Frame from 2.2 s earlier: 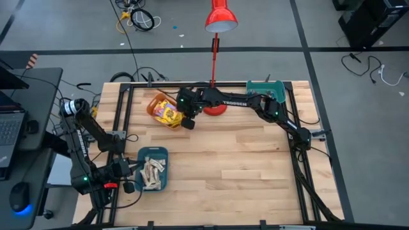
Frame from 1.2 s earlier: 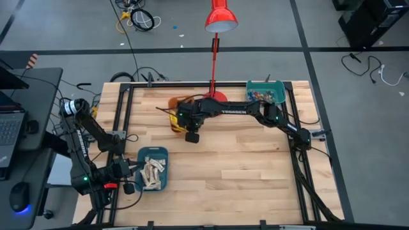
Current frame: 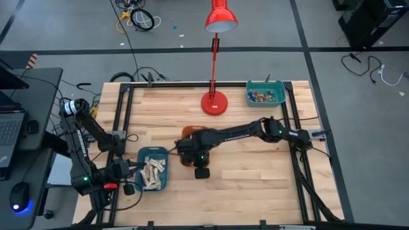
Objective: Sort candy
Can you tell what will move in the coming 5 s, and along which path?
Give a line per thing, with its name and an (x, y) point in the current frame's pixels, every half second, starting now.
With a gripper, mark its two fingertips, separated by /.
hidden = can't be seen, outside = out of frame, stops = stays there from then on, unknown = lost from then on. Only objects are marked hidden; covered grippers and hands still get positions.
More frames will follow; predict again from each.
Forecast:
orange bin of yellow candy packets: (195, 146) (196, 149) (196, 151) (195, 156) (194, 160) (194, 161) (194, 161) (193, 163) (193, 164) stops
robot's right gripper: (198, 168)/(198, 168) (200, 166)/(200, 166) (204, 138)/(204, 138) (198, 126)/(198, 126) (196, 137)/(196, 137) (206, 130)/(206, 130) (207, 137)/(207, 137) (199, 143)/(199, 143) (206, 137)/(206, 137) (217, 152)/(217, 152) (210, 163)/(210, 163)

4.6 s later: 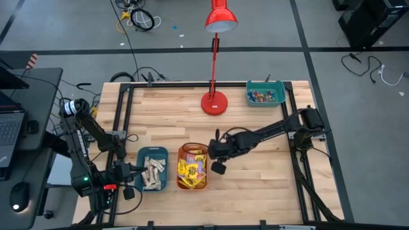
orange bin of yellow candy packets: (192, 166) (192, 167) (191, 167) (189, 168) (185, 169) stops
robot's left gripper: (147, 169)/(147, 169) (147, 169)/(147, 169) (148, 169)/(148, 169) (147, 170)/(147, 170) (147, 170)/(147, 170) (147, 171)/(147, 171) (148, 171)/(148, 171) (150, 170)/(150, 170) (152, 176)/(152, 176) (156, 185)/(156, 185) (156, 185)/(156, 185)
robot's right gripper: (217, 156)/(217, 156) (210, 163)/(210, 163) (207, 162)/(207, 162) (209, 164)/(209, 164) (200, 166)/(200, 166) (200, 172)/(200, 172) (201, 162)/(201, 162) (193, 186)/(193, 186) (186, 202)/(186, 202) (179, 204)/(179, 204) (179, 197)/(179, 197)

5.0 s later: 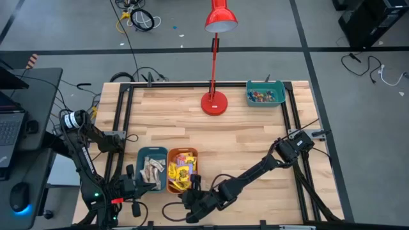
robot's left gripper: (156, 185)/(156, 185) (156, 184)/(156, 184) (156, 184)/(156, 184) (156, 184)/(156, 184) (156, 184)/(156, 184) (156, 184)/(156, 184) (156, 184)/(156, 184) (156, 184)/(156, 184) (155, 177)/(155, 177) (157, 170)/(157, 170) (158, 166)/(158, 166)
robot's right gripper: (179, 197)/(179, 197) (175, 198)/(175, 198) (180, 198)/(180, 198) (179, 195)/(179, 195) (178, 192)/(178, 192) (181, 201)/(181, 201) (205, 163)/(205, 163) (227, 116)/(227, 116) (237, 93)/(237, 93) (234, 86)/(234, 86) (241, 95)/(241, 95)

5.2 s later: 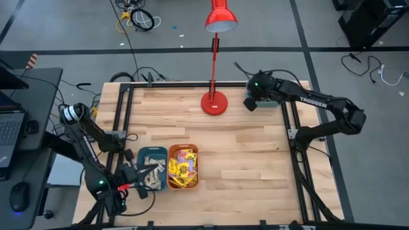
teal bin of colorful candies: (265, 94) (265, 94) (266, 99) (267, 105) (265, 109) (263, 112) (258, 117) (250, 122) (247, 122) (245, 125) (243, 132)
robot's right gripper: (252, 93)/(252, 93) (263, 98)/(263, 98) (265, 105)/(265, 105) (259, 109)/(259, 109) (251, 113)/(251, 113) (253, 112)/(253, 112) (251, 121)/(251, 121) (237, 126)/(237, 126) (235, 134)/(235, 134) (235, 141)/(235, 141) (232, 150)/(232, 150)

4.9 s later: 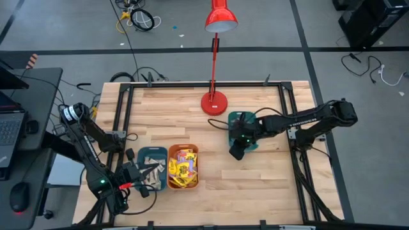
teal bin of colorful candies: (243, 132) (242, 132) (242, 133) (242, 134) (240, 137) (239, 142) (239, 149) (240, 155) (240, 156) (240, 156) (235, 157)
robot's right gripper: (232, 148)/(232, 148) (231, 154)/(231, 154) (232, 141)/(232, 141) (232, 146)/(232, 146) (229, 152)/(229, 152) (231, 161)/(231, 161) (235, 171)/(235, 171) (235, 178)/(235, 178) (239, 166)/(239, 166) (258, 149)/(258, 149) (252, 153)/(252, 153)

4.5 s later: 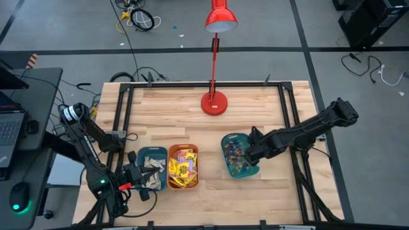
teal bin of colorful candies: (240, 156) (235, 157) (229, 157) (225, 158) (222, 159) (221, 159) (220, 160) (218, 163) (217, 164) stops
robot's right gripper: (258, 149)/(258, 149) (252, 153)/(252, 153) (242, 157)/(242, 157) (237, 152)/(237, 152) (235, 153)/(235, 153) (240, 149)/(240, 149) (229, 136)/(229, 136) (229, 143)/(229, 143) (231, 144)/(231, 144) (233, 155)/(233, 155) (227, 159)/(227, 159)

